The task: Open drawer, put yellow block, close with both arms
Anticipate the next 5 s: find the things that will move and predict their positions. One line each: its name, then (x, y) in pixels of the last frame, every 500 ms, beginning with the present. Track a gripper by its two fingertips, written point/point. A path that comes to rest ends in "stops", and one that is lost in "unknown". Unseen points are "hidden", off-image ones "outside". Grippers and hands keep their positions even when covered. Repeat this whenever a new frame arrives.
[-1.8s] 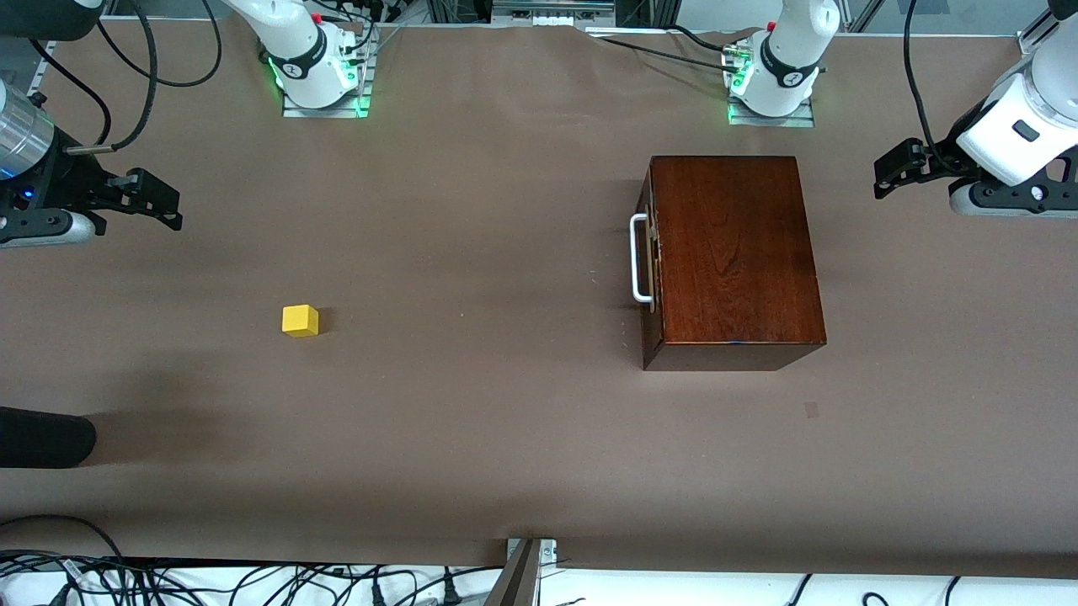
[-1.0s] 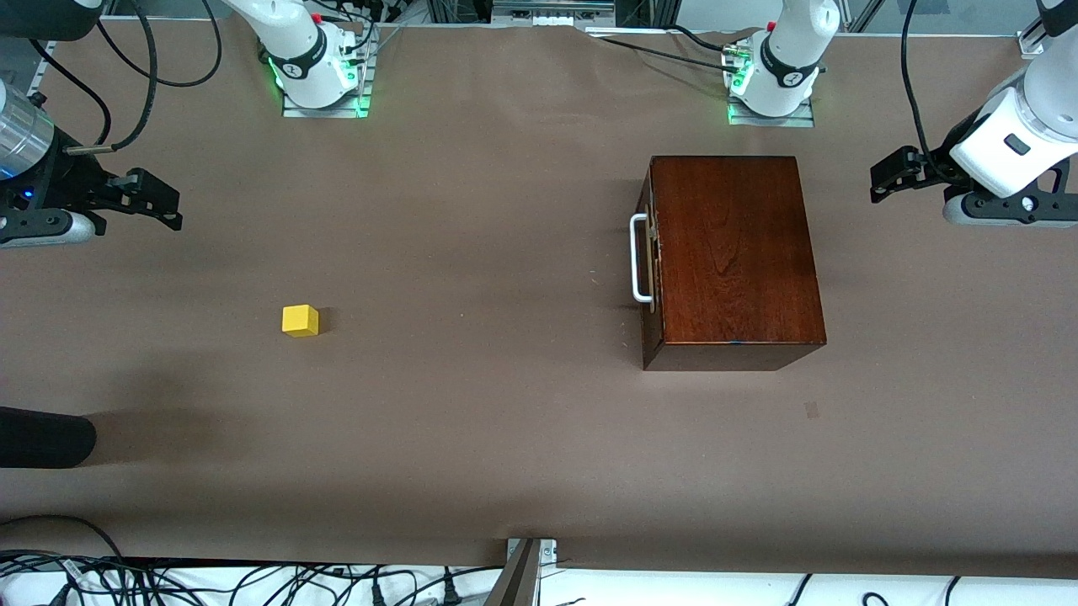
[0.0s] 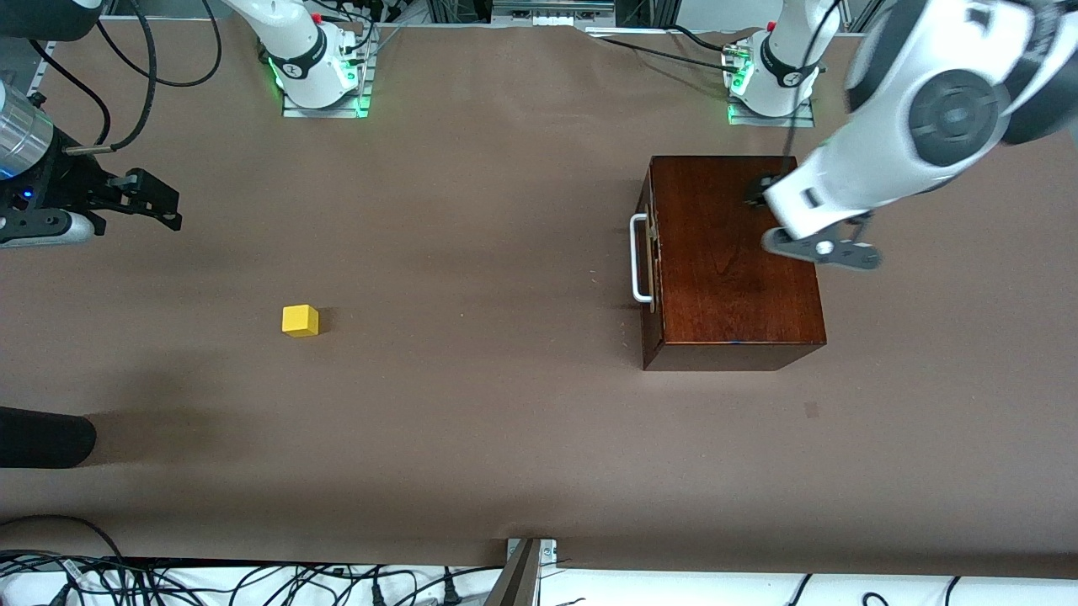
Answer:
wooden drawer with white handle: (726, 259) (726, 259) (726, 259) (726, 259) (726, 259) (724, 259) (722, 259) (712, 259) (700, 259) (685, 259) (677, 259)
robot's left gripper: (755, 203)/(816, 216) (607, 237)/(661, 246) (592, 254)/(640, 260) (599, 261)/(646, 260) (603, 262)/(649, 260) (598, 263)/(643, 260) (595, 266)/(639, 262) (580, 270)/(624, 266) (561, 273)/(606, 266) (545, 272)/(591, 266) (543, 263)/(588, 258)
robot's right gripper: (108, 228)/(177, 224) (108, 228)/(177, 224) (108, 228)/(177, 224) (107, 228)/(177, 224) (110, 230)/(179, 226) (115, 226)/(181, 222) (154, 252)/(215, 247) (195, 274)/(252, 266) (242, 310)/(293, 304) (264, 327)/(310, 322) (263, 327)/(308, 323)

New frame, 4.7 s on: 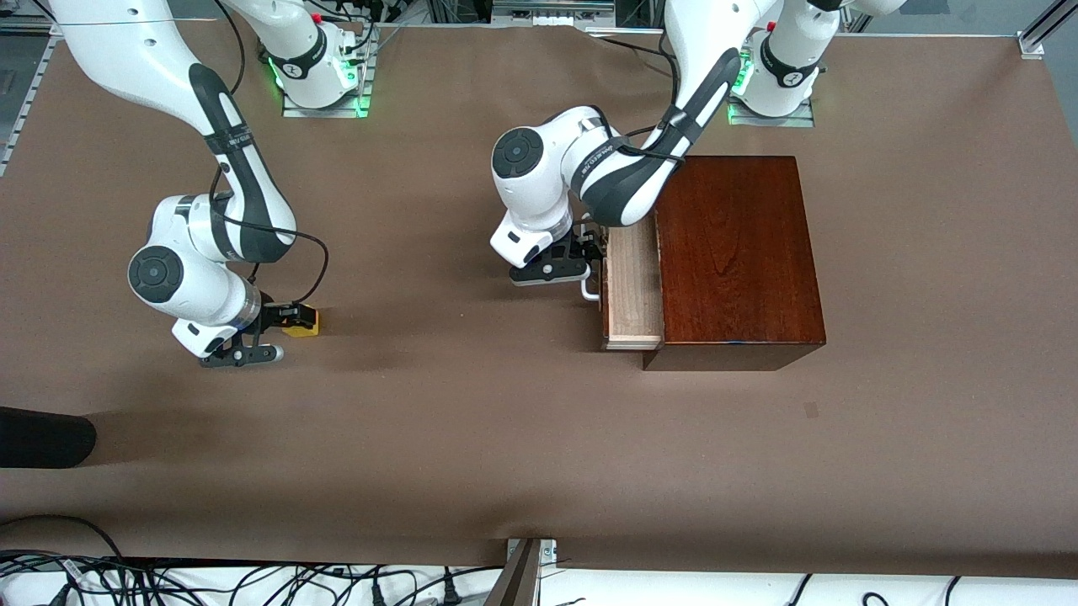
yellow block: (300, 320) (300, 320) (300, 320) (306, 319) (329, 315) (397, 281) hidden (606, 175) (630, 192) (632, 205) (630, 214)
robot's left gripper: (540, 268)/(586, 264) (550, 252)/(595, 247) (595, 237)/(650, 239) (734, 235)/(801, 247) (835, 220)/(908, 233) (882, 242)/(957, 248) (882, 207)/(952, 211) (878, 205)/(947, 210) (877, 204)/(947, 209) (873, 197)/(942, 202) (869, 196)/(938, 201)
robot's right gripper: (263, 328)/(308, 324) (266, 324)/(310, 320) (270, 322)/(313, 318) (282, 322)/(310, 319) (297, 328)/(323, 323) (384, 298)/(410, 284) (508, 228)/(526, 205) (603, 188)/(610, 164) (629, 205)/(629, 181) (634, 214)/(632, 190) (628, 227)/(624, 204)

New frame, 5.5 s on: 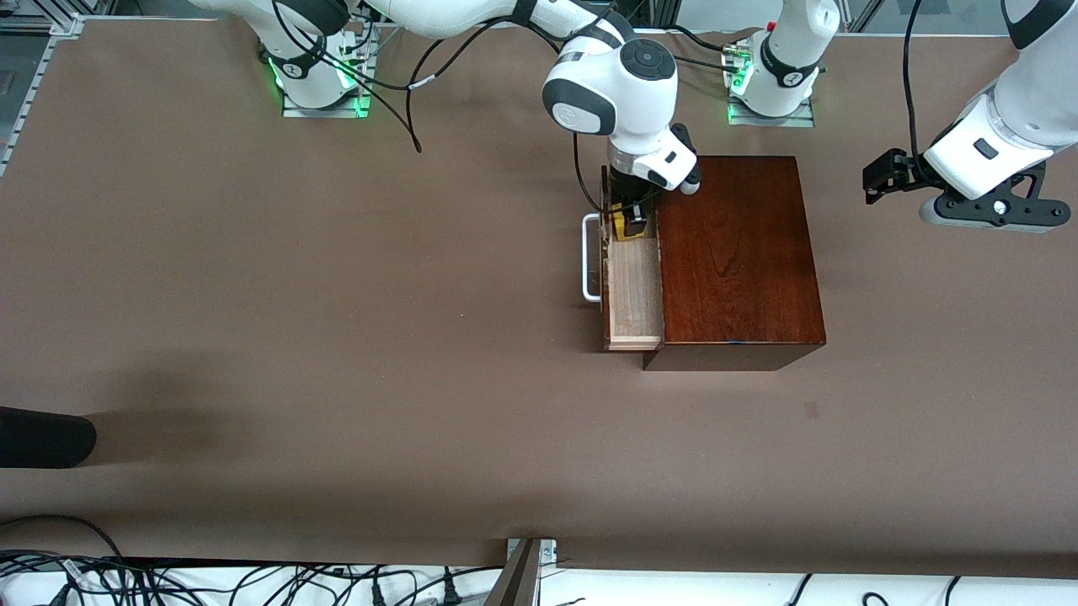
robot's left gripper: (871, 196)/(940, 201) (870, 196)/(939, 201) (870, 196)/(939, 201) (870, 196)/(939, 201) (861, 193)/(931, 201) (824, 175)/(890, 187) (661, 152)/(707, 190) (571, 184)/(595, 231) (532, 180)/(550, 226) (516, 167)/(534, 213) (553, 212)/(547, 259)
robot's right gripper: (630, 234)/(625, 211) (627, 239)/(622, 212) (636, 228)/(633, 186) (585, 213)/(599, 165) (405, 327)/(451, 276) (216, 313)/(282, 271) (143, 246)/(211, 222) (131, 235)/(194, 226) (109, 237)/(176, 230) (115, 233)/(181, 226) (125, 235)/(190, 227)

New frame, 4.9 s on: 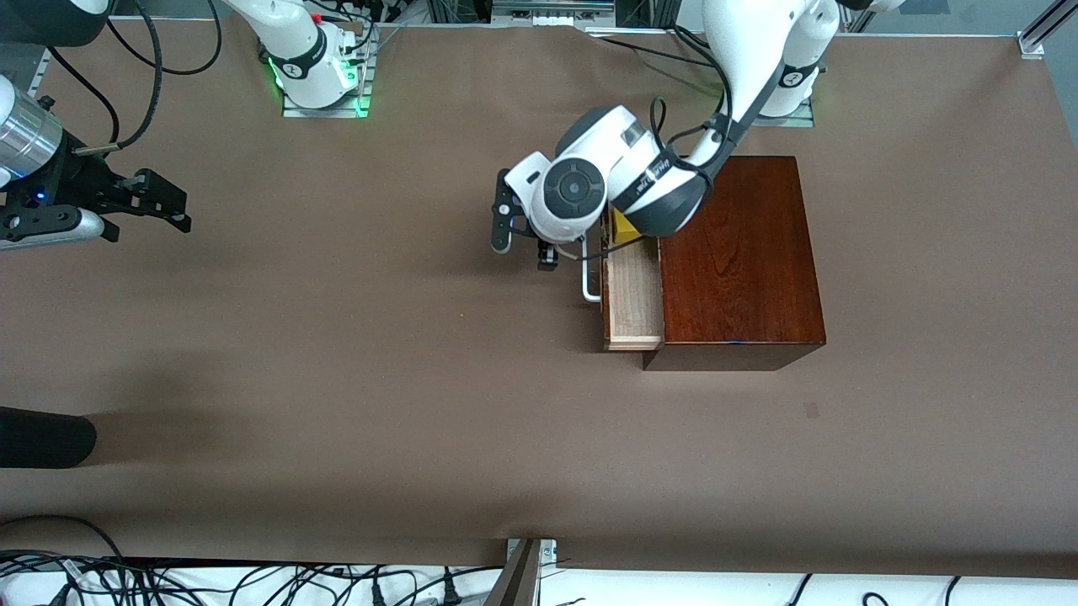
wooden drawer with white handle: (677, 259) (680, 259) (693, 259) (709, 259) (721, 259) stops
robot's left gripper: (550, 207)/(545, 255) (578, 237)/(569, 283) (584, 241)/(575, 286) (605, 240)/(597, 286) (624, 251)/(620, 298) (623, 250)/(621, 298) (656, 239)/(673, 294) (816, 243)/(859, 300) (864, 205)/(931, 217) (861, 198)/(925, 197) (868, 215)/(934, 213)

